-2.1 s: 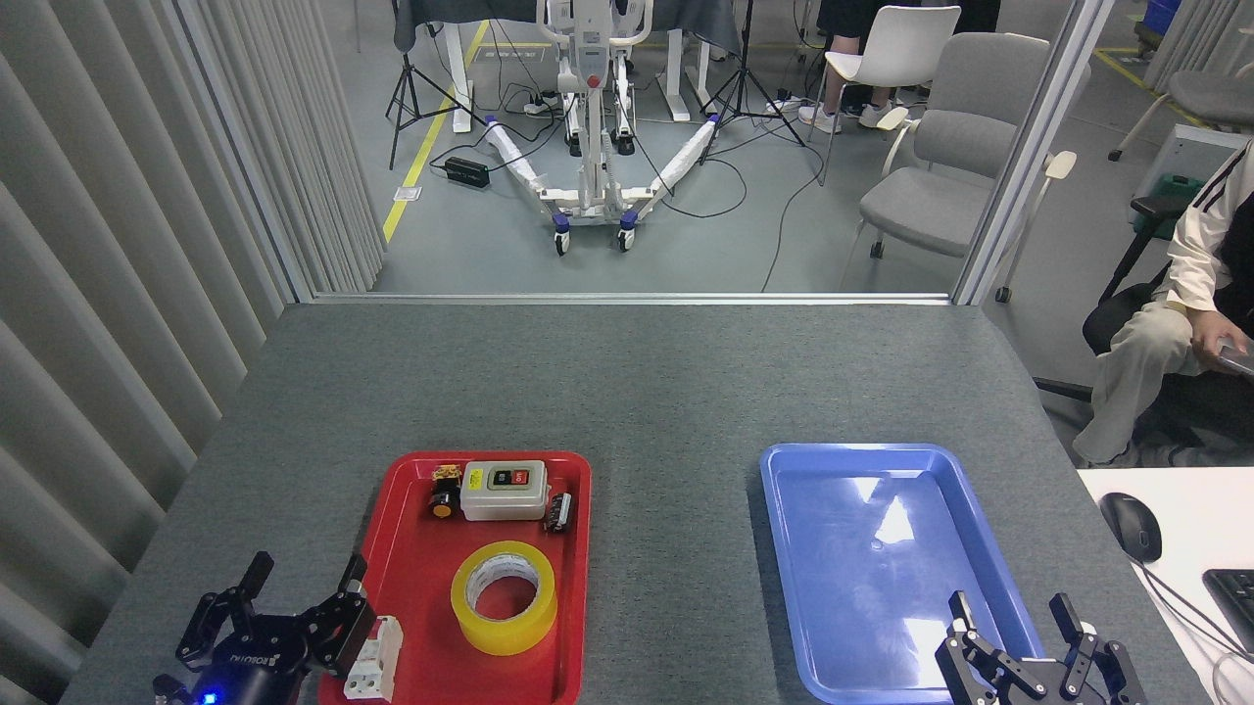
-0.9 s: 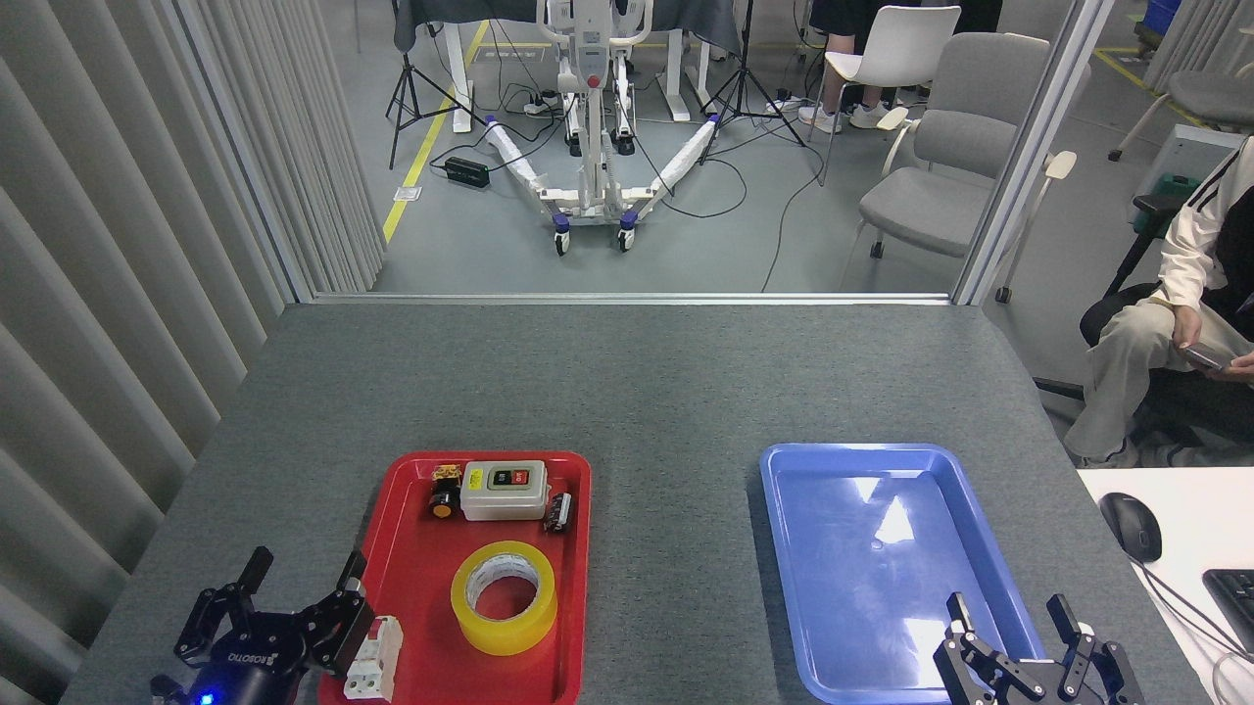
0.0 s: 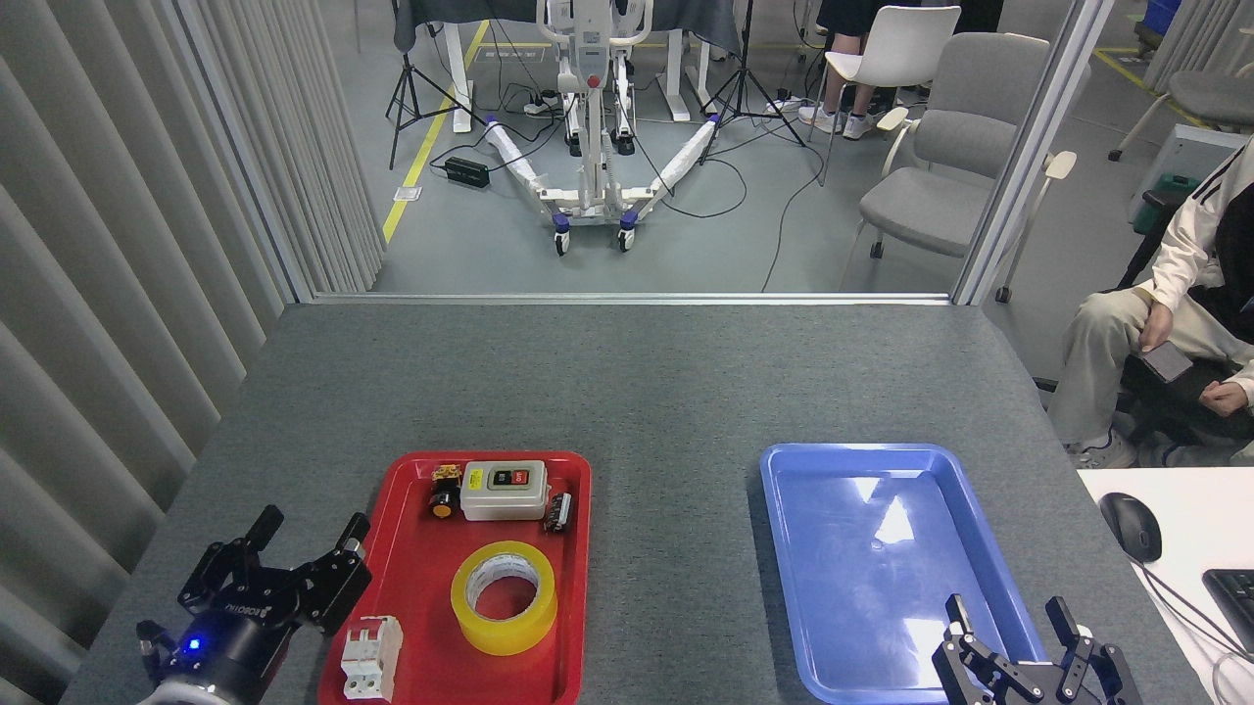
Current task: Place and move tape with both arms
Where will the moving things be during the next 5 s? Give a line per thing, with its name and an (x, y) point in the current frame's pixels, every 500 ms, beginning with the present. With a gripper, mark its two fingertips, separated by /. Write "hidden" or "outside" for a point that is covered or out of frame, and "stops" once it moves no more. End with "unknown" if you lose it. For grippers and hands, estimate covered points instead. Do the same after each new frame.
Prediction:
yellow tape roll: (504, 597) (504, 597) (504, 597) (504, 597) (504, 597) (504, 597) (504, 597) (504, 581) (502, 543) (516, 445) (614, 475)
robot's left gripper: (278, 507)/(358, 513) (335, 436)/(402, 460) (396, 447)/(456, 476) (412, 498)/(471, 523) (452, 542)/(507, 557) (448, 561)/(506, 576) (447, 579)/(494, 590) (472, 596)/(472, 596) (475, 532)/(475, 532) (484, 392)/(484, 392) (616, 442)/(616, 442)
robot's right gripper: (1048, 597)/(954, 597) (1049, 597)/(955, 596) (1048, 595)/(955, 595) (1048, 595)/(954, 595) (1048, 597)/(955, 596) (1049, 597)/(955, 596) (1048, 599)/(955, 598) (1042, 608)/(949, 607) (1043, 608)/(950, 607) (1043, 600)/(950, 600) (956, 535)/(881, 566)

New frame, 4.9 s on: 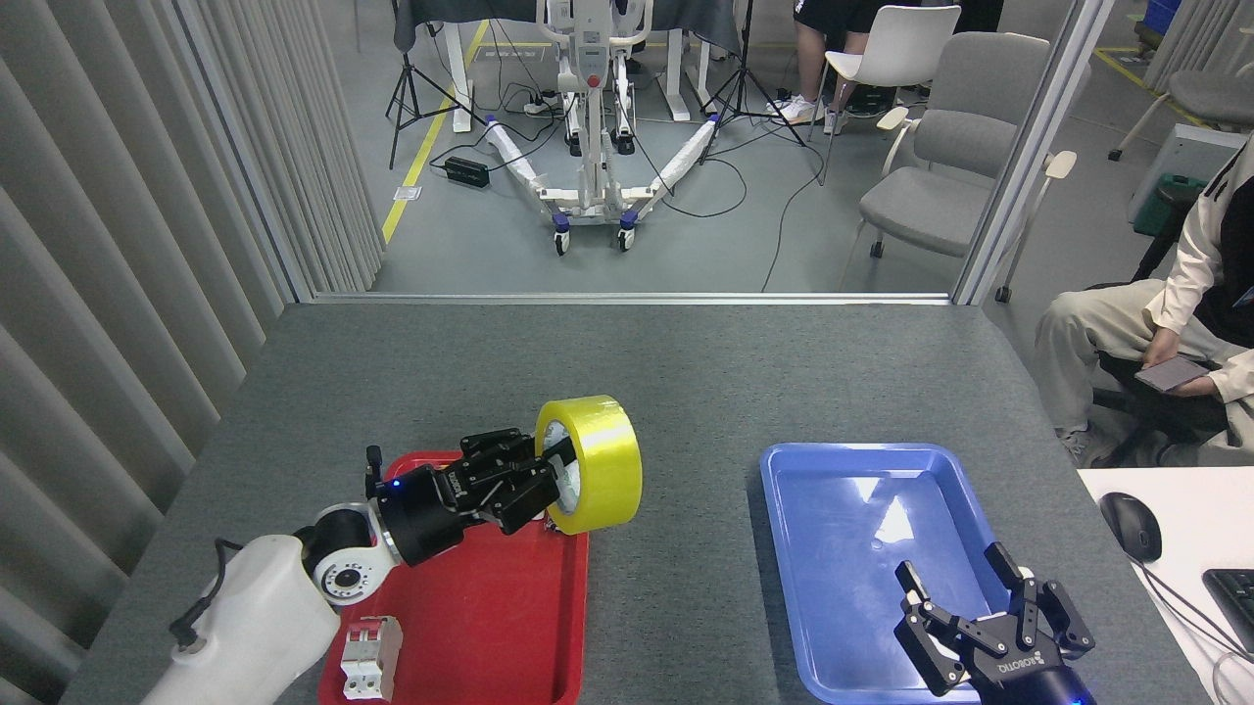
yellow tape roll: (588, 464) (691, 506) (750, 541) (768, 540) (776, 540) (847, 545) (910, 551) (973, 539) (969, 529) (938, 546) (909, 565)
robot's left gripper: (580, 433)/(580, 433) (690, 476)/(690, 476) (746, 515)/(746, 515) (760, 509)/(760, 509) (768, 510)/(768, 510) (737, 478)/(767, 534) (593, 423)/(624, 459) (381, 465)/(448, 489) (332, 510)/(413, 520) (330, 523)/(411, 532) (338, 531)/(417, 540)
robot's right gripper: (986, 547)/(903, 565) (883, 542)/(838, 609) (801, 525)/(765, 601) (741, 581)/(741, 582) (744, 583)/(744, 583) (804, 575)/(804, 575) (870, 572)/(870, 572) (935, 562)/(935, 562) (929, 529)/(929, 529) (899, 544)/(887, 542) (918, 550)/(850, 536)

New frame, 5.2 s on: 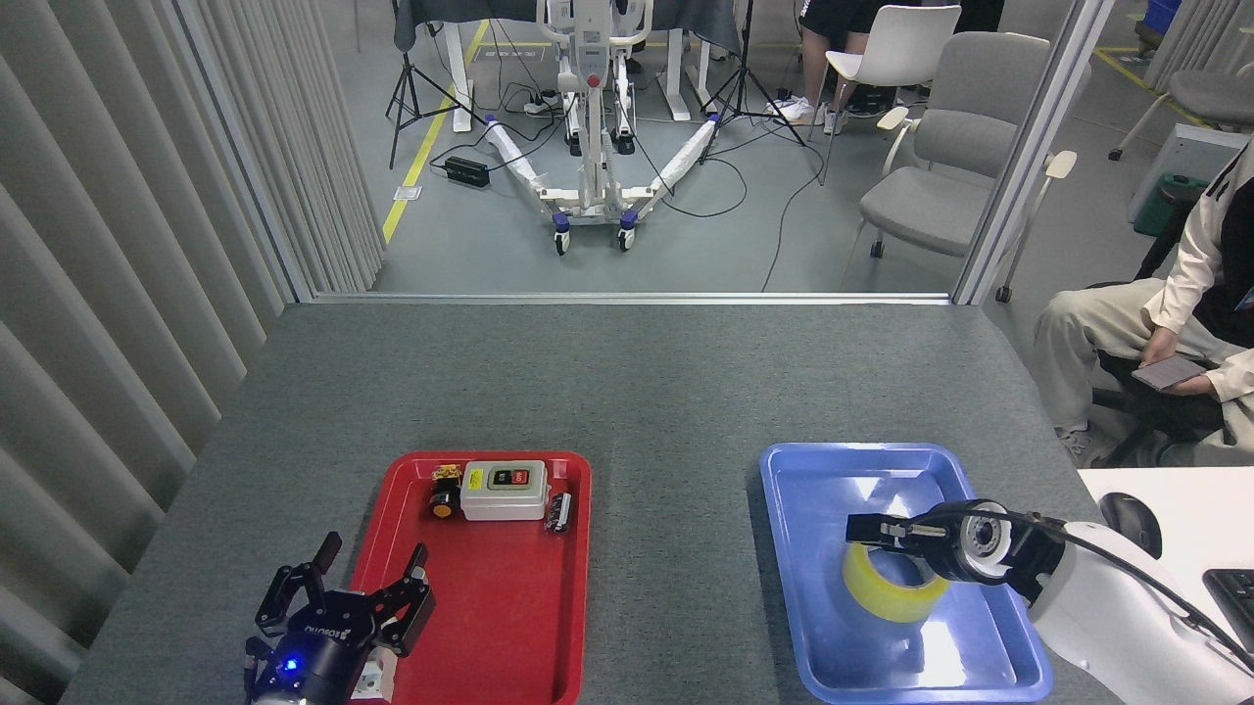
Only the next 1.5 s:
robot's right gripper: (918, 549)/(850, 536) (1003, 507)/(949, 516) (1037, 553)/(959, 577) (1082, 575)/(984, 573)

